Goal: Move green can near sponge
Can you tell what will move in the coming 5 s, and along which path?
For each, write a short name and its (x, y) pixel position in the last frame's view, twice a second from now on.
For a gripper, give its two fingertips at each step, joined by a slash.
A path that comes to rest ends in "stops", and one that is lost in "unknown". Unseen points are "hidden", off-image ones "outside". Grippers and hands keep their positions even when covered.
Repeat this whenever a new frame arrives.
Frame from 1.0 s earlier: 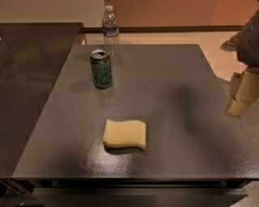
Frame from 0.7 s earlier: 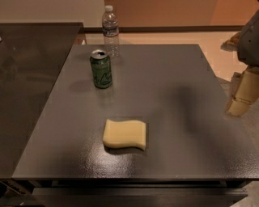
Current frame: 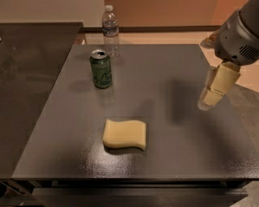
green soda can: (101, 69) (101, 69) (101, 69) (101, 69) (101, 69) (101, 69) (101, 69) (101, 69) (101, 69) (102, 68) (109, 72)
robot gripper: (203, 108)/(201, 44) (178, 99)/(179, 42) (154, 94)/(156, 41) (136, 90)/(139, 41) (122, 85)/(126, 40) (115, 86)/(120, 42) (107, 86)/(113, 44) (102, 83)/(107, 48) (97, 77)/(100, 59) (98, 76)/(101, 58) (105, 80)/(108, 61)

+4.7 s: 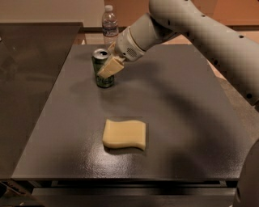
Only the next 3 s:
green soda can: (103, 68) (112, 75) (122, 84) (130, 91) (133, 94) (134, 95) (135, 96)
robot gripper: (99, 76)/(102, 58) (108, 82)/(110, 63) (119, 92)/(121, 71) (127, 100)/(128, 78) (133, 107)/(133, 77) (138, 114)/(135, 73) (142, 120)/(138, 70)

